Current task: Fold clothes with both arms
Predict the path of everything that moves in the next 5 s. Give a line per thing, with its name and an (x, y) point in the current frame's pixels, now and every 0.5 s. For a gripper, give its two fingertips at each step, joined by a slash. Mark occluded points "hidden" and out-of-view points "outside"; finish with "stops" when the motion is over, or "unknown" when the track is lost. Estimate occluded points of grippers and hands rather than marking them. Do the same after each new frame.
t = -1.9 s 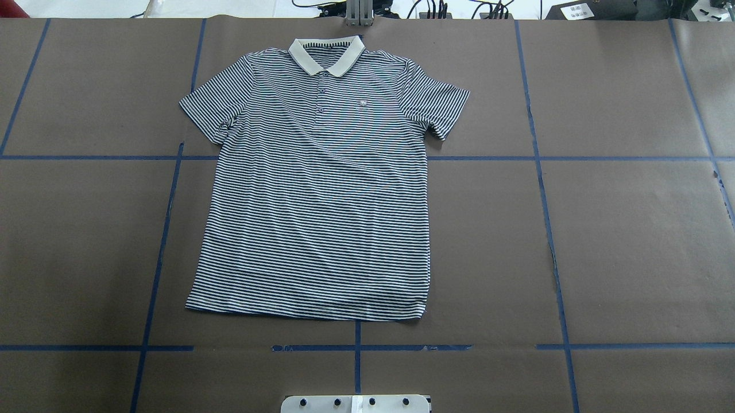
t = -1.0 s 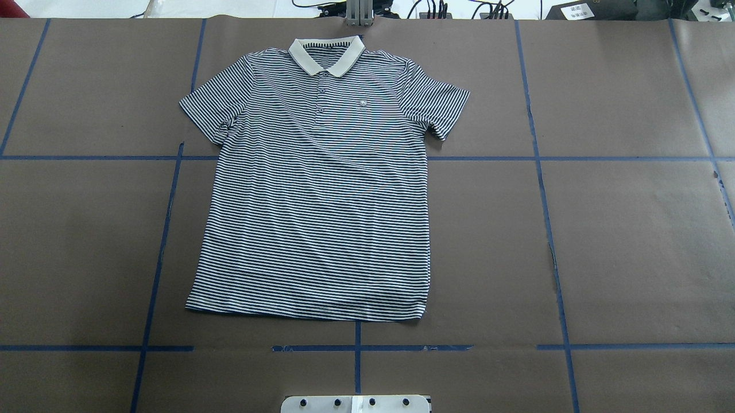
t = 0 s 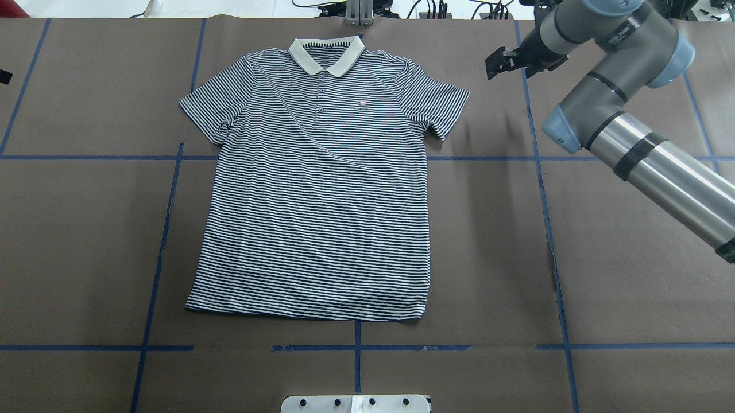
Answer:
robot's left gripper: outside/(8, 78) outside/(15, 67) outside/(15, 65) outside/(18, 62) outside/(19, 61) outside/(19, 61) outside/(19, 60) outside/(20, 60) outside/(24, 57) (54, 53)/(93, 64) (118, 62)/(157, 64)
robot's right gripper: (489, 76)/(524, 74) (459, 88)/(490, 85) (456, 97)/(482, 93) (455, 96)/(475, 93) (455, 90)/(461, 89) (441, 77)/(441, 77) (380, 63)/(381, 63) (359, 74)/(360, 74) (343, 79)/(369, 74) (355, 63)/(394, 59) (456, 55)/(498, 46)

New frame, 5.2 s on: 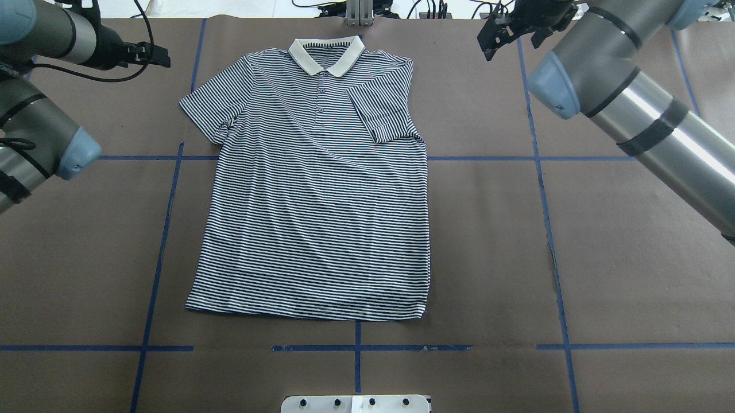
robot's left gripper: (129, 63)/(169, 64) (166, 84)/(203, 82) (173, 99)/(209, 97) (173, 102)/(205, 101) (181, 101)/(201, 101) (200, 98)/(201, 98) (248, 96)/(249, 96) (288, 96)/(289, 95) (289, 97)/(308, 88) (270, 122)/(305, 110) (210, 139)/(252, 136)
robot's right gripper: (487, 57)/(531, 46) (537, 73)/(582, 65) (540, 80)/(585, 73) (537, 81)/(583, 73) (537, 81)/(582, 74) (537, 84)/(582, 76) (536, 85)/(581, 78) (532, 86)/(578, 78) (531, 86)/(576, 78) (532, 102)/(579, 97) (480, 191)/(530, 195)

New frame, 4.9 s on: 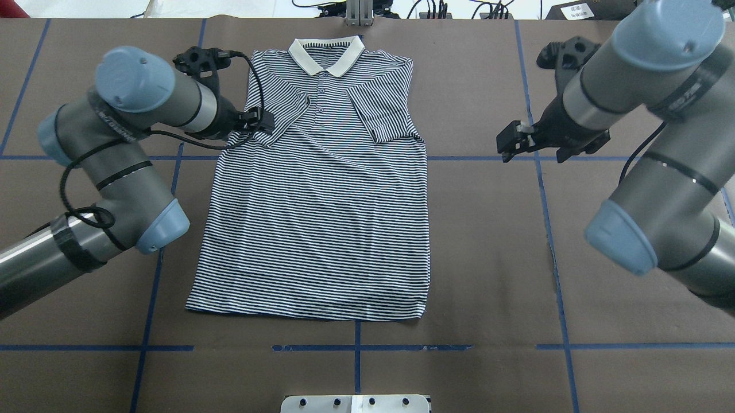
robot's left gripper: (227, 136)/(268, 131) (185, 139)/(229, 140) (180, 140)/(224, 141) (179, 139)/(223, 141) (178, 140)/(222, 141) (177, 140)/(222, 141) (171, 153)/(216, 149) (169, 233)/(212, 217) (178, 292)/(219, 272) (176, 310)/(217, 289) (175, 311)/(212, 293)
robot's right gripper: (503, 161)/(553, 162) (429, 261)/(477, 272) (409, 299)/(454, 309) (403, 303)/(447, 313) (402, 306)/(438, 313) (415, 310)/(419, 311) (414, 308)/(415, 308) (414, 294)/(415, 294) (415, 289)/(415, 289) stops

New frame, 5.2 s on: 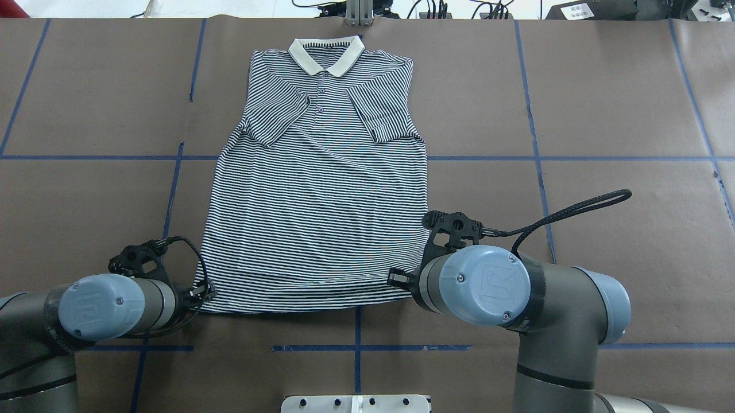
striped polo shirt: (319, 186) (321, 185) (323, 186) (331, 197) (346, 229) (352, 246) (353, 217) (353, 182) (348, 172) (346, 164) (346, 158)
robot's left gripper: (179, 310)/(211, 294) (189, 307)/(208, 297) (201, 304)/(202, 303) (214, 315)/(214, 315) (223, 346)/(224, 346) (223, 365)/(224, 364) (230, 291)/(231, 291) (233, 190)/(233, 190) (243, 131)/(244, 131) (243, 105)/(243, 105) (238, 102)/(238, 102)
robot's right gripper: (415, 286)/(416, 286) (418, 283)/(418, 284) (421, 284)/(421, 284) (451, 293)/(451, 293) (471, 348)/(472, 348) (477, 372)/(477, 372) (482, 264)/(483, 264) (470, 169)/(470, 169) (443, 117)/(444, 117) (438, 96)/(438, 96) (445, 87)/(445, 87)

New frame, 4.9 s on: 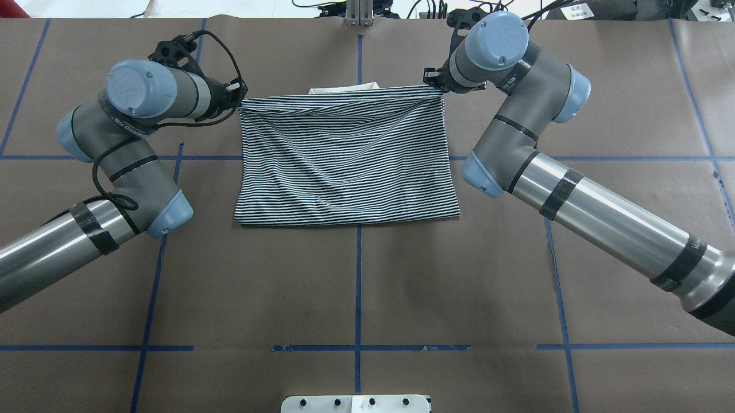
striped polo shirt: (346, 158) (346, 158) (346, 159) (346, 159) (346, 159) (346, 159) (346, 159) (346, 159) (346, 159) (363, 177) (400, 215)
robot's left gripper: (238, 103)/(238, 103) (243, 99)/(244, 98) (245, 96)/(247, 94) (226, 95)/(254, 78) (222, 90)/(258, 67) (216, 92)/(252, 69) (214, 94)/(250, 70) (214, 94)/(250, 70) (211, 96)/(247, 72) (212, 95)/(249, 71) (218, 92)/(254, 67)
robot's right gripper: (444, 88)/(445, 88) (443, 86)/(444, 86) (439, 87)/(450, 88) (431, 94)/(466, 97) (439, 172)/(478, 172) (440, 214)/(473, 213) (433, 208)/(461, 206) (436, 206)/(464, 204) (449, 205)/(453, 205) (456, 205)/(457, 205) (514, 269)/(514, 269)

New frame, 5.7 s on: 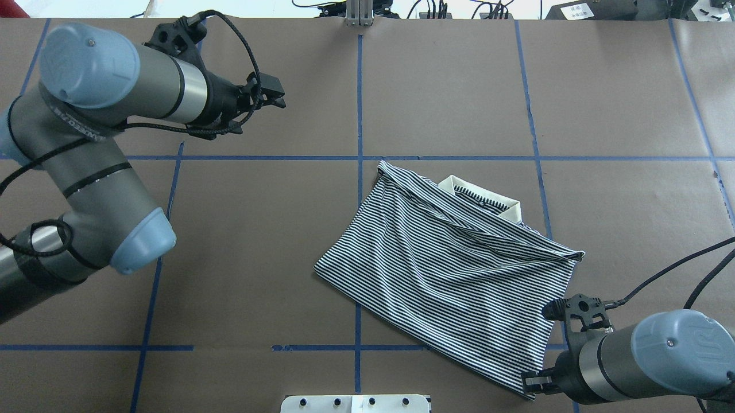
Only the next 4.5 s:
striped polo shirt: (455, 272) (455, 272) (455, 272) (455, 272) (455, 272) (455, 272) (454, 271) (436, 261) (388, 238) (363, 209)
robot's left gripper: (243, 129)/(283, 106) (287, 238)/(326, 210) (299, 261)/(335, 233) (301, 269)/(336, 242) (305, 278)/(338, 253) (317, 272)/(335, 258) (328, 264)/(329, 264) (309, 225)/(310, 225) (282, 153)/(283, 152) (303, 96)/(304, 96)
robot's right gripper: (528, 385)/(542, 384) (487, 325)/(530, 326) (491, 251)/(539, 245) (490, 230)/(539, 222) (488, 226)/(537, 218) (488, 225)/(537, 218) (490, 225)/(539, 218) (493, 225)/(542, 219) (492, 223)/(541, 217) (492, 219)/(541, 214)

